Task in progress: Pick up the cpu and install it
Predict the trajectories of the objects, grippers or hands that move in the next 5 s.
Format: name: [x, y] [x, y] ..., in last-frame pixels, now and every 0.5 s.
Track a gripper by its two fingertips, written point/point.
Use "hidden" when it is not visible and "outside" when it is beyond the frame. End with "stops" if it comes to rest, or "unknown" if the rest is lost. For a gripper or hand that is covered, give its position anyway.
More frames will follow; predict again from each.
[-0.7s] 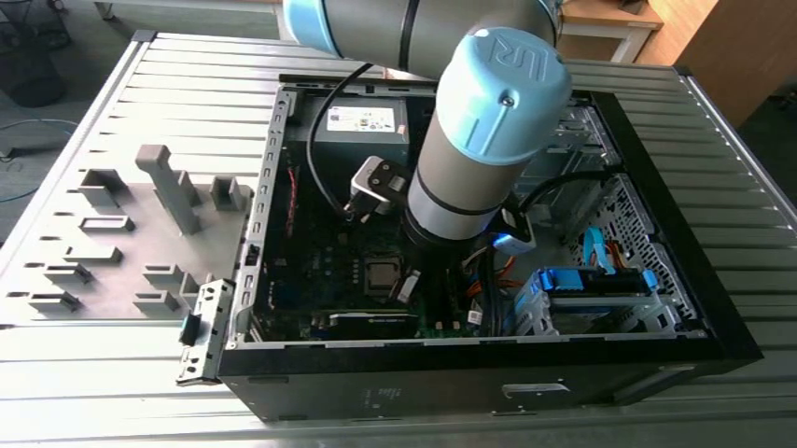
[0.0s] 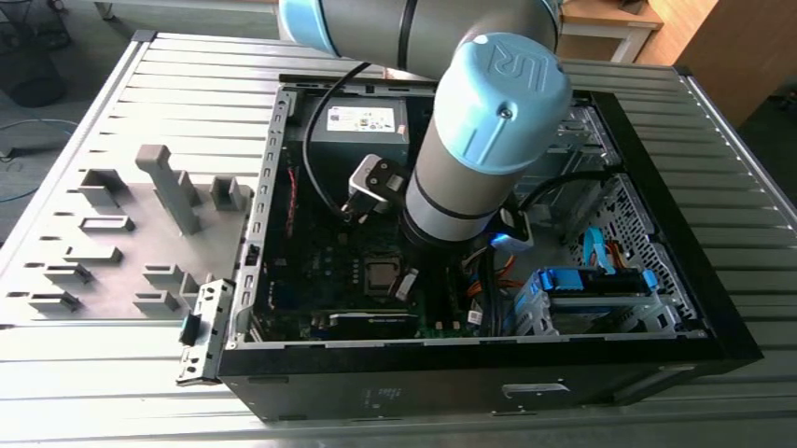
gripper: [415, 281]/[415, 282] [415, 280]/[415, 281] [416, 276]/[416, 277] [417, 270]/[417, 270] [418, 263]/[418, 264] [419, 262]/[418, 262] [418, 258]/[418, 259] [418, 258]/[418, 259] [411, 258]/[410, 259] [398, 258]/[397, 259] [397, 256]/[397, 256]

